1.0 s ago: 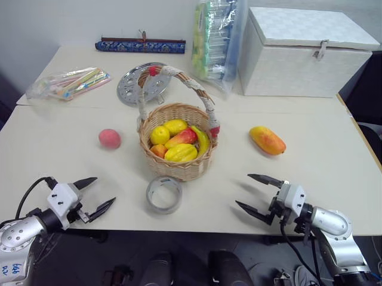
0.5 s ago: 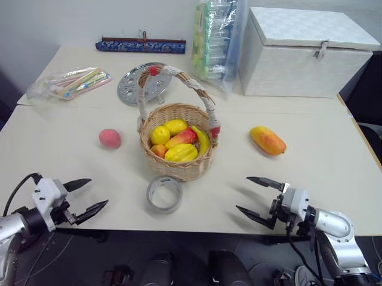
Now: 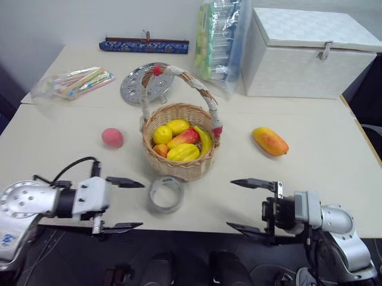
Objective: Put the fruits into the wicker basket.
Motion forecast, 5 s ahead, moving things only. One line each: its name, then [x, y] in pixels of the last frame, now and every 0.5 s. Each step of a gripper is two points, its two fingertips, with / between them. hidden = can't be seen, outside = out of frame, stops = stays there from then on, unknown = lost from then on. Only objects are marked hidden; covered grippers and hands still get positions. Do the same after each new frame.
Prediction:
clear tape roll: [165, 195] [165, 195] [115, 190] [53, 168] [27, 152] [35, 146] [35, 146] hidden [35, 146] hidden hidden
pink peach: [109, 139] [109, 139] [109, 139] [109, 139] [109, 139] [109, 139] [104, 146] [157, 132] [167, 139] stops
yellow-orange mango: [267, 141] [267, 141] [267, 141] [267, 141] [267, 141] [267, 141] [267, 141] [267, 141] [267, 141] [267, 141] [252, 158]
left gripper: [145, 187]/[143, 223] [161, 198]/[160, 212] [111, 201]/[115, 206] [48, 173]/[48, 193] [44, 152]/[43, 173] [100, 127]/[114, 139] [104, 135]/[113, 144] [160, 117]/[165, 135] [155, 110]/[167, 139] [139, 116]/[145, 152] [131, 137]/[138, 168]
right gripper: [230, 182]/[226, 223] [229, 173]/[223, 210] [220, 166]/[217, 205] [220, 158]/[214, 199] [224, 145]/[215, 187] [233, 120]/[217, 162] [231, 119]/[214, 160] [250, 112]/[230, 144] [279, 116]/[260, 140] [275, 124]/[260, 138] [256, 151]/[250, 169]

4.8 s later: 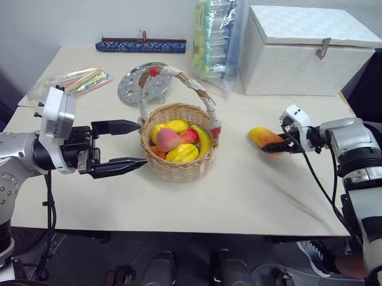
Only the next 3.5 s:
pink peach: [167, 139] [167, 139] [164, 141] [164, 141] [164, 141] [169, 142] [216, 126] [260, 111]
yellow-orange mango: [267, 141] [230, 183] [173, 138] [178, 149] [180, 153] [184, 156] [227, 141] [266, 125]
wicker basket with fruit: [178, 132] [178, 132] [178, 132] [178, 132] [178, 132] [183, 135] [233, 125] [279, 113]
left gripper: [141, 126]/[148, 161] [116, 152]/[124, 179] [109, 148]/[121, 173] [116, 143]/[127, 168] [126, 140]/[135, 166] [133, 139]/[141, 166] [141, 139]/[147, 166] [146, 140]/[152, 167]
right gripper: [272, 136]/[261, 149] [233, 173]/[233, 199] [179, 132]/[169, 155] [199, 149]/[198, 180] [205, 136]/[204, 164] [207, 123]/[204, 137] [256, 120]/[253, 125] [303, 111]/[297, 114]

